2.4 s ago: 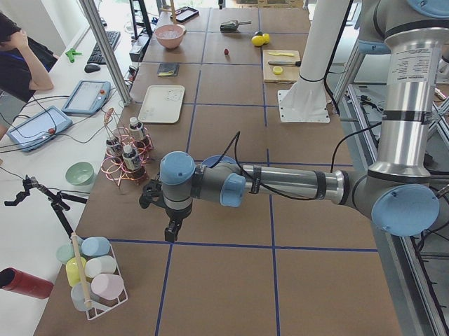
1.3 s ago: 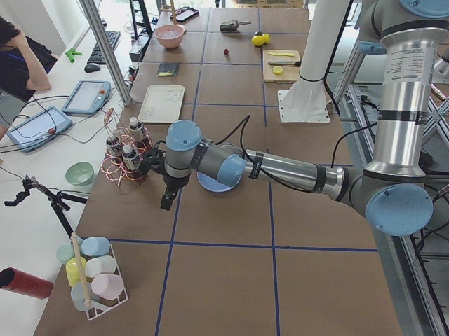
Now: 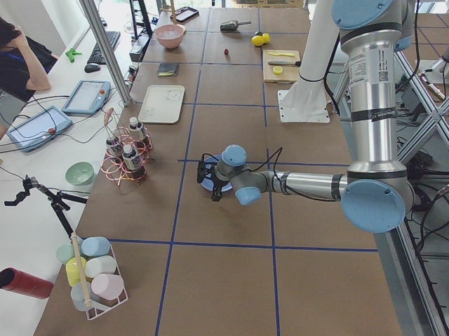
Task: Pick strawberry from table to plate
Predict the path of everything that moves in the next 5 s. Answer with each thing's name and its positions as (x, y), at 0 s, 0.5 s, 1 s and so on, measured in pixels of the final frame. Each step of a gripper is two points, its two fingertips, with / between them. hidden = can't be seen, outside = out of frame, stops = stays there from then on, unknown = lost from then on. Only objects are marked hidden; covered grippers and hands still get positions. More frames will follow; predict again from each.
blue plate: (218, 174) (220, 171) (221, 169) (220, 152) (216, 118) (218, 103) (224, 101) stops
robot's left gripper: (213, 198)/(214, 181) (214, 196)/(215, 188) (215, 190)/(215, 188) (217, 172)/(217, 170) (212, 137)/(212, 136) (220, 114)/(220, 113) (227, 113)/(227, 112) (228, 114)/(228, 113) (228, 115)/(227, 107) (219, 110)/(218, 96) (213, 114)/(213, 100)
robot's right gripper: (213, 7)/(213, 3) (213, 7)/(213, 3) (213, 7)/(213, 3) (213, 7)/(213, 3) (213, 9)/(213, 5) (213, 11)/(213, 7) (214, 12)/(214, 8) (216, 20)/(218, 16) (219, 32)/(221, 28) (225, 44)/(226, 38) (227, 53)/(227, 46)

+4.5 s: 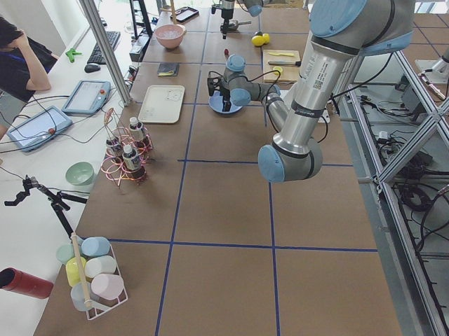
red strawberry: (227, 52) hidden hidden hidden hidden hidden hidden (223, 81) (224, 93) (224, 100) (224, 103)
robot's left gripper: (221, 110)/(219, 96) (214, 114)/(213, 99) (213, 116)/(212, 101) (212, 116)/(212, 101) (212, 115)/(211, 100) (204, 126)/(205, 111) (188, 151)/(194, 136) (174, 178)/(184, 162) (173, 192)/(182, 175) (172, 194)/(182, 177) (170, 198)/(180, 181)
robot's right gripper: (225, 43)/(226, 37) (227, 53)/(227, 46) (225, 56)/(225, 50) (226, 55)/(226, 52) (227, 53)/(227, 51) (222, 52)/(222, 50) (220, 64)/(220, 62) (222, 87)/(222, 84) (224, 101)/(224, 98) (224, 103)/(223, 98) (218, 81)/(218, 72)

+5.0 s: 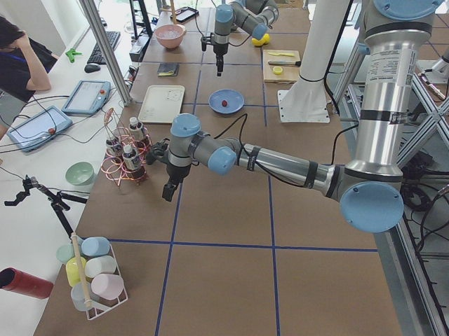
robot's left gripper: (169, 199)/(180, 182) (157, 234)/(173, 216) (163, 249)/(179, 227) (164, 250)/(177, 226) (168, 248)/(177, 224) (169, 249)/(178, 224) (169, 249)/(178, 224) (170, 248)/(179, 223) (171, 246)/(178, 221) (173, 244)/(180, 220) (179, 243)/(185, 218)
robot's right gripper: (218, 80)/(218, 70) (215, 40)/(213, 31) (218, 16)/(216, 9) (217, 9)/(216, 3) (221, 11)/(220, 7) (226, 6)/(226, 2) stops

